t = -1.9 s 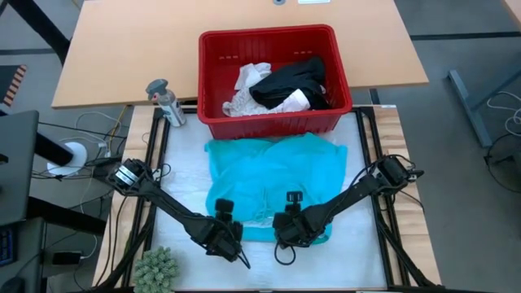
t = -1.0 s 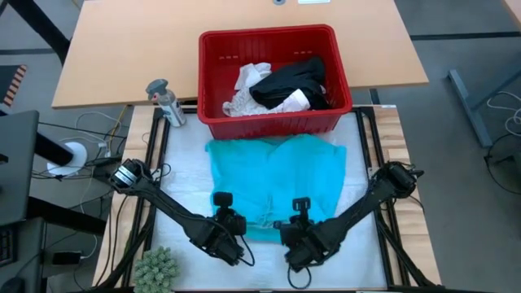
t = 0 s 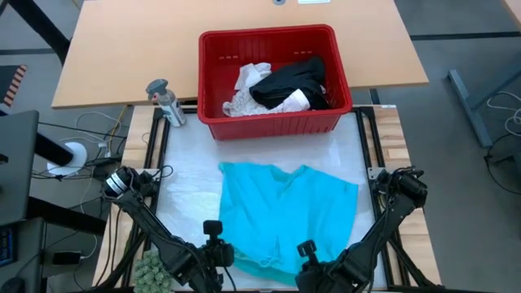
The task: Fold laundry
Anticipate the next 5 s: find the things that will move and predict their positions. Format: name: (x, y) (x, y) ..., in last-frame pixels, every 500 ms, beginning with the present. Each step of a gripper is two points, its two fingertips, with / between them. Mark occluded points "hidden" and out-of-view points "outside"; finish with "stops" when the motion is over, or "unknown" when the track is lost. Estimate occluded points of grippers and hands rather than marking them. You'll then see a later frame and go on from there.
turquoise shorts: (285, 220) (284, 222) (283, 224) (281, 226) (280, 228) (279, 204) (276, 186) stops
robot's left gripper: (231, 244)/(231, 244) (231, 258)/(231, 258) (223, 275)/(222, 279) (238, 269)/(238, 271) (237, 262)/(237, 262) (240, 233)/(240, 233) (233, 211)/(233, 211) (238, 221)/(238, 221) (243, 218)/(243, 218) (249, 214)/(249, 214) (252, 217)/(252, 217)
robot's right gripper: (301, 275)/(300, 273) (306, 286)/(302, 277) (304, 277)/(300, 266) (300, 273)/(300, 272) (300, 265)/(300, 265) (295, 233)/(295, 233) (291, 215)/(291, 214) (310, 225)/(310, 222) (324, 246)/(321, 234) (323, 247)/(317, 233) (318, 240)/(318, 239)

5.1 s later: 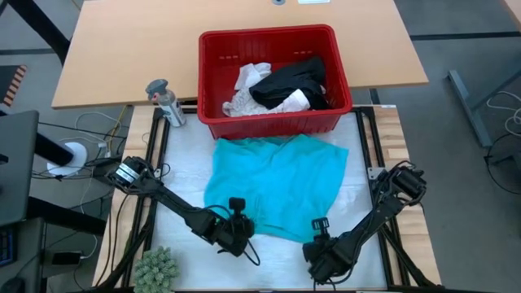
turquoise shorts: (275, 186) (276, 190) (278, 194) (278, 194) (278, 195) (278, 195) (280, 196) (281, 199) (282, 202) (281, 203) (279, 204)
robot's left gripper: (253, 220)/(253, 220) (251, 224)/(251, 224) (246, 224)/(246, 225) (223, 214)/(227, 222) (201, 214)/(209, 220) (203, 222)/(212, 227) (211, 228)/(221, 229) (214, 227)/(219, 226) (216, 228)/(216, 228) (209, 217)/(209, 217) (205, 216)/(205, 216)
robot's right gripper: (317, 242)/(317, 241) (315, 251)/(315, 251) (317, 254)/(316, 254) (314, 256)/(314, 255) (314, 257)/(314, 257) (314, 258)/(313, 257) (313, 259)/(313, 259) (314, 261)/(314, 260) (317, 274)/(316, 271) (318, 265)/(317, 261) (272, 194)/(271, 189)

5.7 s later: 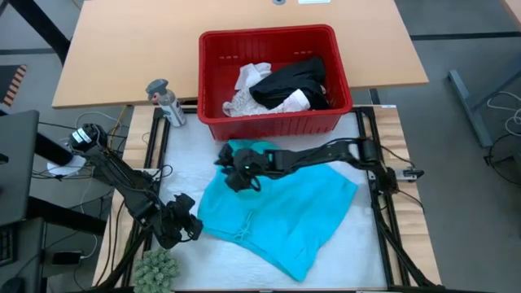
turquoise shorts: (275, 205) (275, 206) (274, 208) (274, 208) (272, 207) (269, 205) (271, 205) (276, 206) (283, 213) (285, 218) (284, 219)
robot's left gripper: (201, 222)/(201, 222) (198, 227)/(198, 227) (200, 227)/(200, 227) (201, 227)/(201, 227) (202, 227)/(202, 227) (203, 224)/(203, 224) (198, 215)/(198, 215) (220, 216)/(220, 216) (239, 241)/(239, 241) (244, 245)/(244, 245) (243, 247)/(243, 247)
robot's right gripper: (221, 169)/(215, 161) (222, 158)/(214, 152) (225, 155)/(216, 151) (226, 154)/(218, 152) (222, 146)/(222, 145) (219, 132)/(219, 132) (241, 125)/(241, 125) (278, 127)/(278, 127) (277, 143)/(277, 142) (275, 157)/(275, 157) (257, 180)/(257, 179)

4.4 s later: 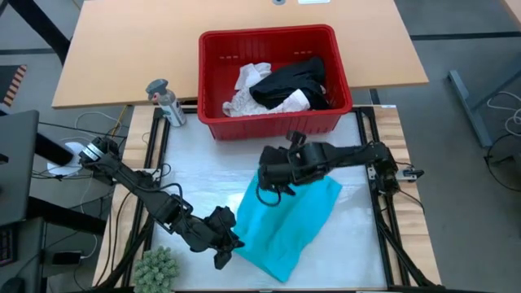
turquoise shorts: (285, 218) (284, 219) (282, 222) (281, 225) (282, 224) (284, 220) (276, 204) (265, 192) (268, 196) (270, 207) (273, 218)
robot's left gripper: (245, 244)/(245, 244) (244, 246)/(244, 246) (244, 246)/(244, 246) (245, 245)/(245, 245) (248, 238)/(248, 238) (244, 241)/(244, 241) (209, 207)/(209, 207) (185, 177)/(185, 177) (223, 199)/(223, 199) (231, 238)/(231, 238) (228, 250)/(228, 250)
robot's right gripper: (275, 154)/(276, 153) (261, 167)/(261, 167) (255, 236)/(255, 236) (265, 225)/(265, 225) (302, 189)/(302, 188) (295, 151)/(295, 150) (274, 123)/(274, 122) (276, 118)/(276, 118) (296, 140)/(296, 140) (311, 178)/(311, 177) (321, 201)/(321, 201)

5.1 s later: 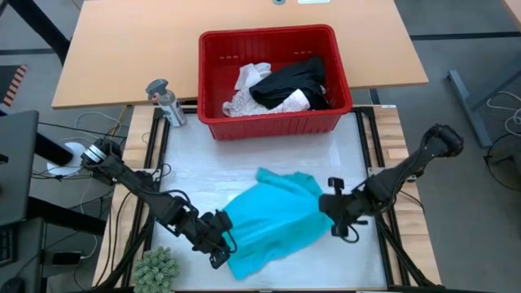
turquoise shorts: (274, 220) (272, 223) (273, 232) (274, 232) (274, 232) (274, 232) (275, 232) (272, 232) (263, 229) (257, 227) (256, 226)
robot's left gripper: (228, 251)/(228, 251) (235, 267)/(235, 267) (241, 274)/(241, 274) (244, 279)/(245, 285) (253, 259)/(255, 265) (249, 258)/(251, 264) (247, 258)/(248, 264) (238, 257)/(240, 263) (222, 245)/(223, 252) (217, 237)/(216, 243) (217, 235)/(217, 242)
robot's right gripper: (322, 209)/(322, 208) (323, 220)/(323, 220) (326, 227)/(326, 224) (319, 230)/(319, 227) (294, 204)/(295, 198) (286, 197)/(287, 187) (289, 194)/(289, 192) (311, 187)/(311, 181) (304, 191)/(303, 183) (290, 196)/(288, 188) (290, 171)/(290, 171)

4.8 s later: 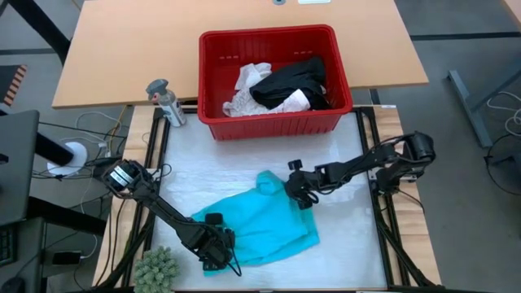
turquoise shorts: (256, 226) (256, 226) (256, 226) (256, 226) (254, 225) (254, 225) (256, 227) (237, 220) (230, 215) stops
robot's left gripper: (217, 235)/(217, 242) (216, 235)/(216, 242) (217, 234)/(217, 241) (217, 234)/(217, 241) (217, 234)/(217, 241) (217, 235)/(217, 241) (215, 237)/(215, 243) (201, 227)/(200, 234) (196, 202)/(192, 207) stops
robot's right gripper: (287, 187)/(285, 182) (299, 184)/(299, 180) (304, 229)/(301, 220) (302, 236)/(298, 223) (300, 229)/(297, 219) (302, 224)/(302, 224) (314, 248)/(312, 243) (311, 221)/(308, 212) (286, 204)/(285, 194) (278, 185)/(276, 175) (276, 185)/(275, 176)

